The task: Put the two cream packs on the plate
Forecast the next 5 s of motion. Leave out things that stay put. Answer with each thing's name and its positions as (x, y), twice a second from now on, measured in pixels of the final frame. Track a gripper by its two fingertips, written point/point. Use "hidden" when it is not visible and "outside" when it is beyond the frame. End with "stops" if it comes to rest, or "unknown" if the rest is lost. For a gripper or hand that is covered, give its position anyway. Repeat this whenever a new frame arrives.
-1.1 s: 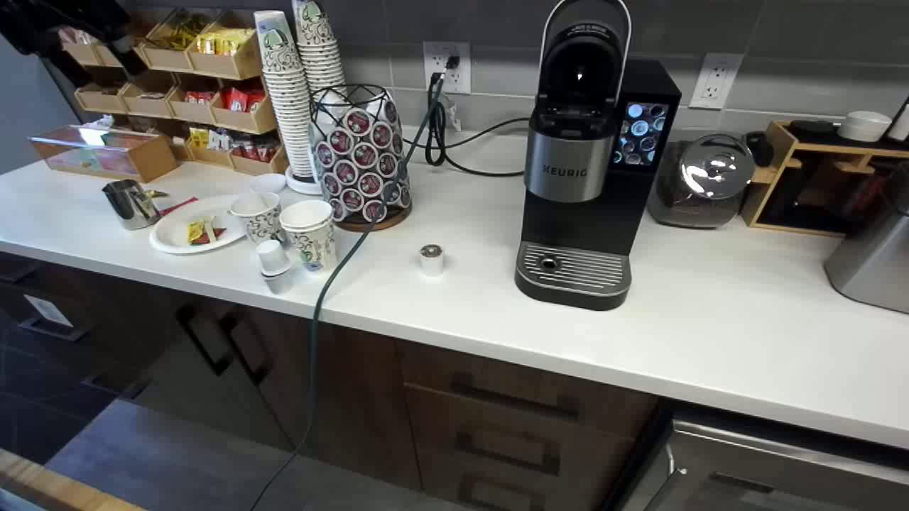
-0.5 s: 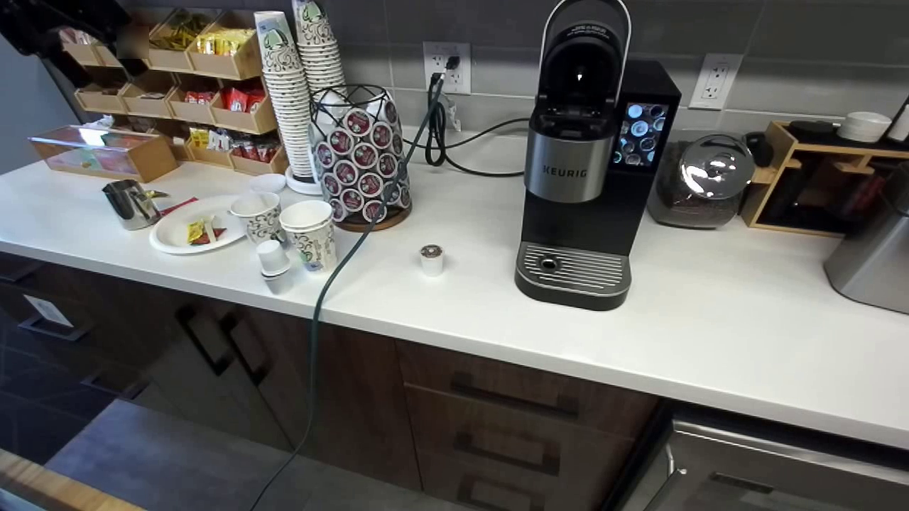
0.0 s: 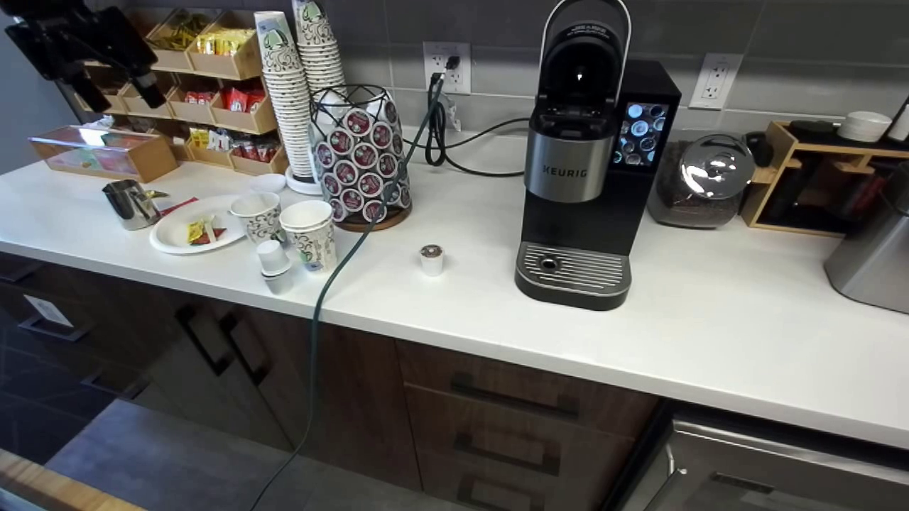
white cream cup: (271, 255) (271, 255) (271, 255) (271, 255) (271, 255) (271, 255) (271, 255) (269, 255) (266, 255) (227, 232) (163, 194)
white cream cup: (278, 280) (278, 280) (278, 280) (278, 280) (278, 280) (278, 280) (278, 279) (276, 278) (275, 277) (238, 255) (177, 218)
gripper: (160, 105)/(108, 111) (178, 188)/(129, 184) (184, 219)/(137, 210) (242, 259)/(204, 242) (256, 265)/(221, 246) (269, 261)/(235, 244) (279, 278)/(248, 261) (279, 283)/(262, 271) (283, 280)/(267, 270) (248, 258)/(226, 253) (186, 213)/(155, 215)

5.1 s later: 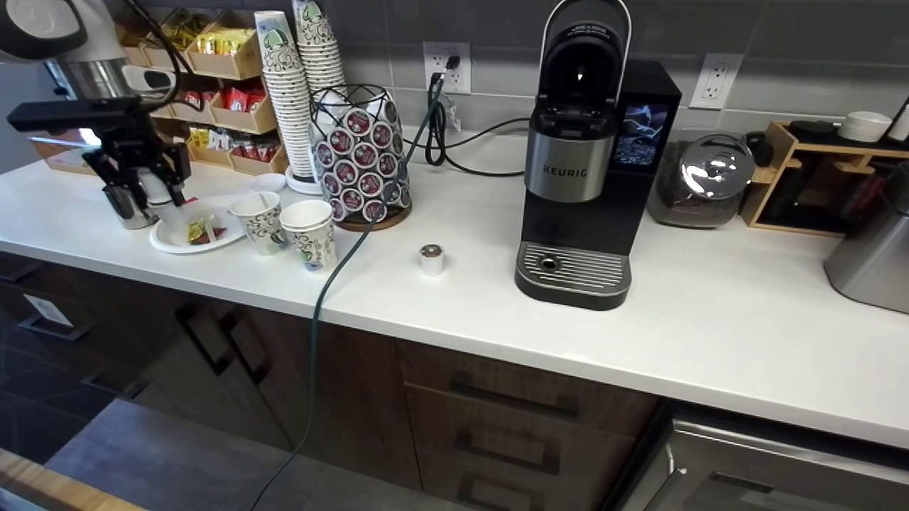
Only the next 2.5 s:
white cream cup: (155, 189) (165, 161) (196, 176) (215, 187) (224, 192) (226, 196)
white cream cup: (169, 213) (177, 184) (206, 197) (221, 207) (225, 212) (227, 214)
gripper: (181, 205)/(150, 208) (188, 174)/(158, 179) (219, 192)/(193, 197) (238, 201)/(213, 205) (245, 201)/(204, 206) (233, 196)/(182, 200)

